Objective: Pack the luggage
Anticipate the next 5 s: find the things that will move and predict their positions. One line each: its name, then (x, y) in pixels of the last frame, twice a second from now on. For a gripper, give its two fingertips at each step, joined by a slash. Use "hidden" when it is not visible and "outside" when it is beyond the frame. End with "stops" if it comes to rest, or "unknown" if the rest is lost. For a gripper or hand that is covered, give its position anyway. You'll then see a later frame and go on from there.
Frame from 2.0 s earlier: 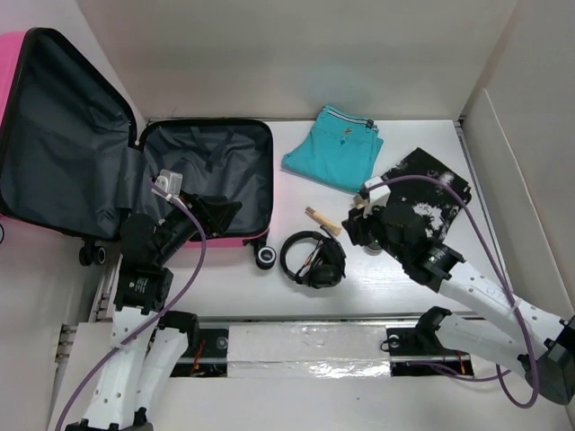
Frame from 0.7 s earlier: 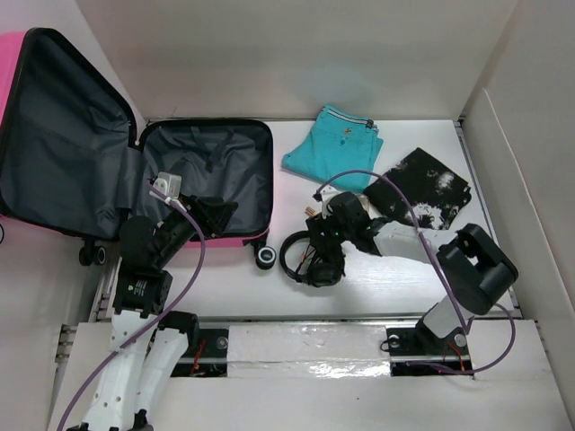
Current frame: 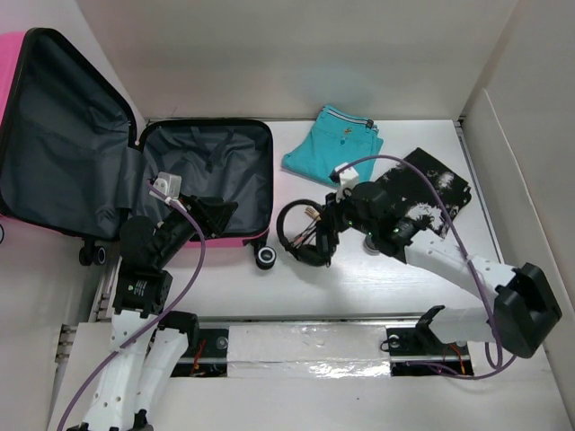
black headphones: (307, 233) (271, 195) (229, 168) (207, 201) (203, 205) stops
beige cosmetic tube: (323, 221) (323, 221) (323, 221) (323, 221) (323, 221) (323, 221) (319, 213) (308, 201) (224, 184) (221, 171) (216, 181)
robot's left gripper: (223, 197)/(236, 201) (215, 197)/(228, 199) (207, 195)/(219, 195) (204, 194)/(208, 194) (207, 194)/(209, 194) (205, 195)/(217, 195) stops
robot's right gripper: (320, 214)/(324, 212) (272, 164)/(276, 162) (240, 138)/(244, 136) (215, 182)/(224, 177) (269, 155)/(269, 155) (316, 216)/(330, 209) (320, 218)/(323, 217) (305, 197)/(308, 195) (245, 171)/(260, 162) (355, 191)/(372, 190) (353, 209)/(368, 208)

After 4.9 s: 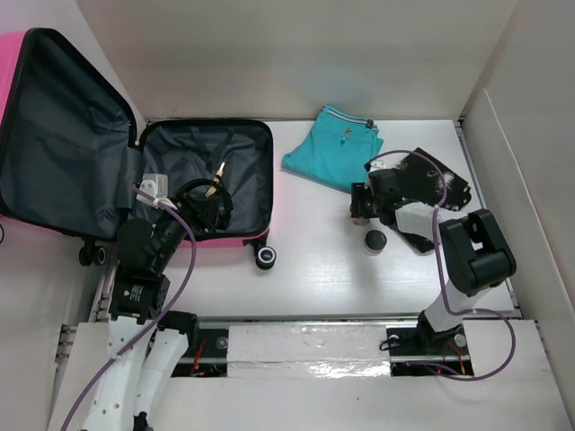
small beige bottle: (360, 211) (343, 203) (229, 183) (196, 191) (193, 197) stops
round jar with black lid: (375, 242) (375, 242) (375, 242) (375, 242) (375, 242) (375, 242) (359, 243) (336, 246) hidden (248, 205) hidden
robot's left gripper: (208, 196)/(220, 196) (208, 196)/(221, 196) (208, 195)/(220, 196) (208, 195)/(220, 196) (208, 196)/(220, 196) (206, 196)/(218, 197) (205, 198)/(218, 199) (205, 198)/(217, 199) (206, 198)/(216, 198) (218, 195)/(219, 195) (315, 207)/(316, 207)
robot's right gripper: (353, 208)/(369, 207) (339, 202)/(349, 201) (231, 151)/(250, 143) (328, 197)/(333, 196) (364, 223)/(392, 228) (362, 229)/(389, 233) (344, 243)/(368, 242) (320, 241)/(340, 237) (224, 169)/(250, 160) (317, 162)/(317, 162) (399, 183)/(399, 183)

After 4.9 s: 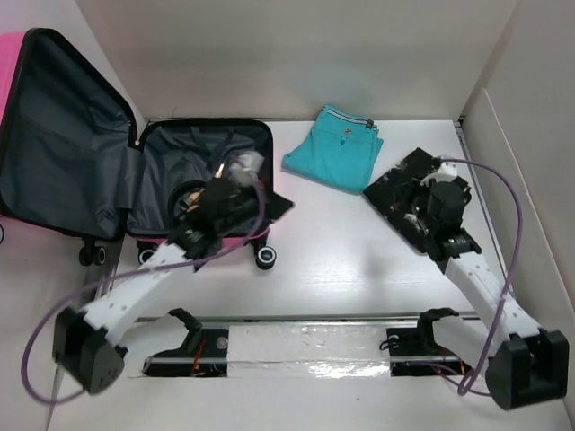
black and white garment: (419, 198) (419, 198) (418, 199) (417, 201) (405, 217) (397, 229) (400, 227) (388, 225) (317, 195) (248, 162) (219, 158)
robot's left gripper: (292, 202)/(293, 203) (370, 219)/(382, 220) (393, 226)/(410, 226) (399, 231)/(401, 231) (360, 248)/(361, 248) (344, 244)/(366, 246) (362, 235)/(365, 235) (356, 232)/(358, 233) (281, 177)/(284, 176) (212, 150)/(214, 149) (156, 179)/(159, 178)
robot's right gripper: (395, 186)/(395, 186) (447, 167)/(468, 167) (433, 186)/(454, 185) (422, 186)/(442, 183) (404, 188)/(423, 185) (393, 187)/(413, 183) (393, 188)/(412, 185) (388, 199)/(399, 196) (392, 196)/(406, 194) stops

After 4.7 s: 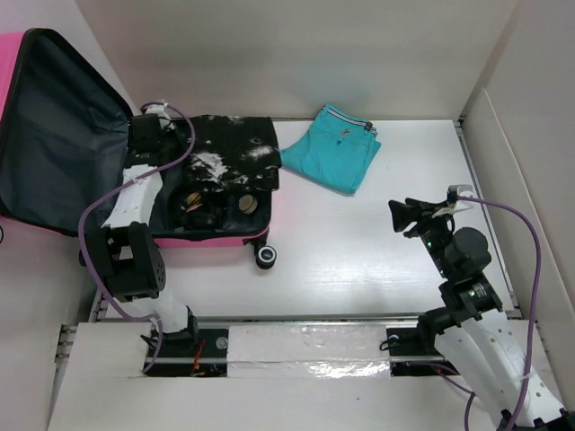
black and white garment: (228, 153) (213, 162) (198, 171) stops
folded turquoise shorts: (333, 150) (333, 150) (333, 150) (334, 151) (334, 154) (339, 164) (350, 189) (351, 196) (356, 194) (347, 184) (279, 158)
robot's left gripper: (186, 152)/(189, 151) (145, 184)/(160, 176) (176, 135)/(178, 134) (298, 163)/(300, 163) (314, 209)/(329, 211) (317, 216)/(336, 215) (313, 218)/(334, 213) (305, 221)/(325, 213) (319, 209)/(322, 208) (320, 189)/(322, 189) (245, 135)/(247, 135)
robot's right gripper: (391, 199)/(406, 198) (387, 199)/(402, 197) (377, 204)/(383, 203) (357, 172)/(379, 179) (358, 163)/(369, 170) (366, 183)/(366, 183) (368, 219)/(371, 223) (372, 205)/(385, 214) (396, 193)/(414, 197) (394, 199)/(414, 201) (394, 199)/(415, 202)

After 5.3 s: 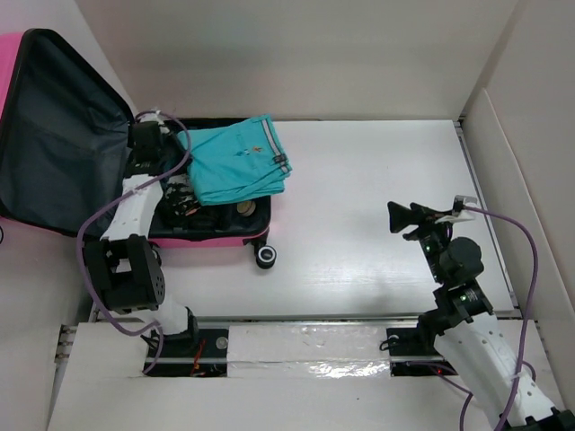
pink suitcase: (133, 158) (133, 158) (133, 158) (133, 158) (133, 158) (153, 156) (185, 153) (202, 170) (202, 170) (203, 170) (229, 168)
folded turquoise shorts: (236, 161) (213, 176) (213, 176) (213, 176) (213, 176) (213, 176) (213, 176) hidden hidden hidden hidden
robot's left gripper: (189, 157)/(191, 156) (147, 182)/(159, 173) (90, 197)/(91, 195) (72, 253)/(85, 228) (59, 228)/(68, 213) (82, 209)/(83, 207) (192, 175)/(194, 174) (242, 197)/(261, 195) (117, 160)/(130, 141) (109, 190)/(120, 174) (164, 172)/(176, 156)
robot's right gripper: (390, 201)/(411, 202) (388, 204)/(402, 203) (373, 210)/(373, 210) (366, 210)/(372, 208) (352, 214)/(359, 211) (351, 215)/(358, 212) (345, 219)/(352, 216) (347, 218)/(355, 215) (347, 219)/(347, 219) (348, 217)/(348, 217) (359, 207)/(359, 207)

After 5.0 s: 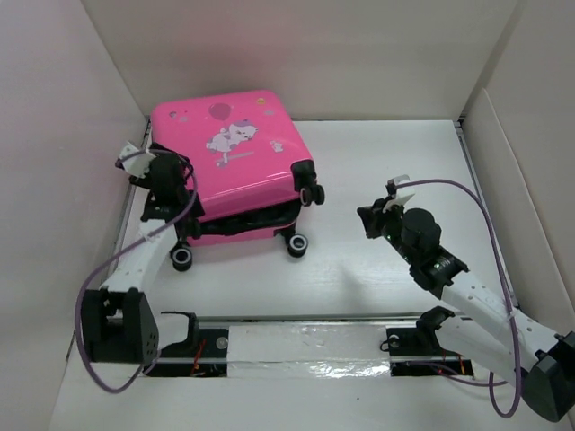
pink suitcase: (229, 168) (295, 162) (295, 162) (295, 162) (296, 165) (300, 170) (304, 174) (304, 172) (305, 165) stops
robot's left gripper: (165, 172)/(176, 156) (248, 199)/(267, 184) (192, 112)/(211, 92) (193, 139)/(209, 126) (219, 142)/(232, 132) (208, 188)/(219, 175) (234, 233)/(250, 225) (234, 232)/(253, 224) (233, 216)/(253, 207) (194, 179)/(208, 163) (199, 108)/(215, 93)
robot's right gripper: (359, 207)/(359, 207) (373, 208)/(384, 207) (385, 210)/(385, 210) (377, 212)/(377, 212) (376, 189)/(378, 189) (376, 172)/(378, 172) (329, 104)/(345, 103) (359, 129)/(369, 127) (382, 195)/(383, 195) (393, 196)/(393, 196) (398, 195)/(398, 195)

